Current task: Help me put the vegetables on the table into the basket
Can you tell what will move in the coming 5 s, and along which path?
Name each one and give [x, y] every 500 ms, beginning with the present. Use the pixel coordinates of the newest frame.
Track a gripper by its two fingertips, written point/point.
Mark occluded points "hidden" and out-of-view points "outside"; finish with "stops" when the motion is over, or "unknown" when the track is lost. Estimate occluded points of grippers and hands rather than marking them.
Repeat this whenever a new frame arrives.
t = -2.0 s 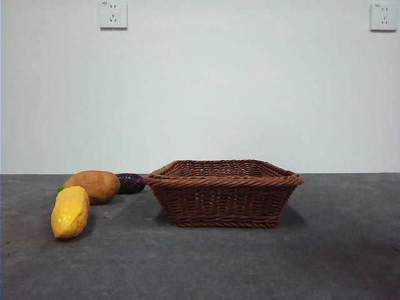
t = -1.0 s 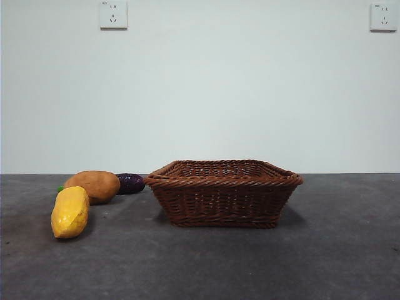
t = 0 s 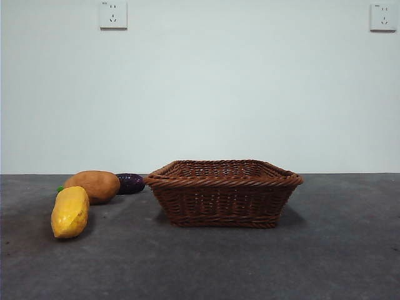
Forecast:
brown wicker basket: [224, 193] [224, 193] [224, 193] [224, 193] [224, 193] [237, 191] [283, 86] [304, 81] [304, 82] [298, 79] [306, 101]
yellow corn cob: [70, 212] [70, 212] [70, 212] [70, 212] [70, 212] [70, 212] [70, 212] [70, 212] [70, 212] [72, 212] [74, 133]
left gripper: outside outside outside outside outside [0, 29]/[28, 6] [0, 72]/[40, 47] [9, 152]/[72, 126] [25, 213]/[94, 196] [52, 215]/[93, 211] [57, 132]/[95, 133]
right gripper: outside outside [322, 36]/[375, 77] [253, 137]/[302, 153] [258, 176]/[291, 181] [264, 171]/[269, 171] [298, 57]/[303, 55] [321, 47]/[327, 45] [320, 46]/[325, 44] [315, 45]/[321, 42] [318, 64]/[323, 62]

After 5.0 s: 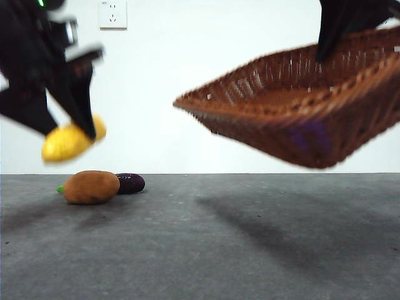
brown wicker basket: [308, 99] [268, 147] [236, 149] [241, 156] [245, 157] [271, 131] [279, 126] [281, 124] [294, 131] [320, 144] [302, 148]
yellow corn cob: [74, 139] [109, 42] [212, 117] [232, 137] [242, 146] [273, 120] [291, 117] [292, 116] [302, 125] [325, 139] [304, 139]
brown potato: [91, 187] [91, 187] [91, 187] [91, 187] [91, 187] [91, 187] [91, 187] [91, 187] [87, 188] [76, 92] hidden
left gripper: [56, 137]/[94, 139] [91, 38]/[136, 40] [195, 116]/[241, 116] [196, 112]/[267, 83] [99, 57]/[169, 33] [45, 93]/[87, 91] [78, 151]/[100, 151] [79, 185]/[101, 191] [79, 188]/[100, 194] [68, 90]/[91, 95] outside
right gripper: [319, 62]/[325, 59] [282, 106]/[288, 103] [255, 105]/[262, 101] [254, 109]/[261, 105] [253, 108]/[260, 104] [285, 89]/[291, 86] [293, 78]/[300, 75] [294, 75]/[301, 72] [301, 80]/[307, 76] [324, 94]/[330, 91] [310, 104]/[316, 101]

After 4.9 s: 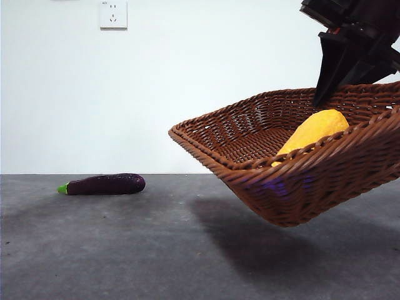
brown wicker basket: [309, 150] [287, 142] [271, 135] [268, 135] [268, 136] [273, 134] [287, 132] [295, 128] [295, 126] [296, 129] [305, 130]
yellow corn cob: [309, 141] [291, 132] [279, 125] [277, 125] [277, 125] [281, 123] [296, 120] [307, 115] [309, 112] [312, 116] [317, 119]
brown potato: hidden hidden [217, 76] [219, 108] [219, 118] [218, 115] [234, 110] [242, 103] [242, 99] [244, 103] [251, 104]
purple eggplant: [102, 184] [102, 184] [102, 184] [102, 184] [102, 184] [102, 184] [102, 184] [102, 184] [100, 185] [99, 154] hidden
left gripper: outside outside [199, 81]/[237, 76] [198, 106]/[238, 94] [163, 50]/[209, 28] [95, 49]/[123, 46] [105, 111]/[122, 115] [114, 166]/[127, 171] [116, 181]/[124, 186] [116, 150]/[123, 154] outside
right gripper: [315, 106]/[321, 103] [298, 101]/[304, 98] [286, 97]/[292, 94] [284, 96]/[291, 92] [284, 96]/[291, 92] [283, 95]/[290, 92] [296, 92]/[302, 89] [300, 90]/[306, 86] [300, 87]/[306, 84] [302, 89]/[308, 86] [308, 91]/[314, 88]

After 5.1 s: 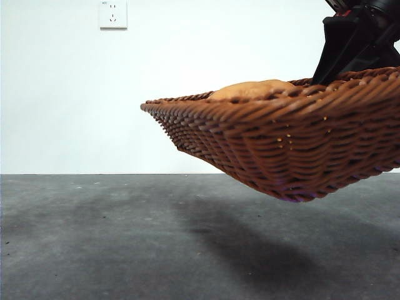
brown wicker basket: [309, 130] [294, 85] [284, 97] [288, 104] [318, 114] [342, 163] [350, 183] [348, 193] [347, 198] stops
yellow corn cob: [319, 120] [306, 75] [306, 87] [307, 94] [333, 103] [351, 155] [364, 179] [368, 189] [369, 194] stops
brown potato: [253, 104] hidden hidden hidden [284, 97] [300, 148] [318, 170] [321, 176] [322, 179] stops
purple eggplant: hidden hidden hidden hidden [299, 96] [314, 144] [329, 166] [331, 176] [331, 181] stops
left gripper: outside outside [255, 61]/[271, 48] [229, 33]/[241, 8] outside outside outside outside outside outside outside
right gripper: [309, 91]/[316, 88] outside [292, 74]/[300, 71] [298, 81]/[306, 78] [336, 86]/[342, 83] [358, 133]/[363, 131] [372, 142]/[384, 145] [369, 129]/[393, 141] [386, 36]/[399, 55] outside outside

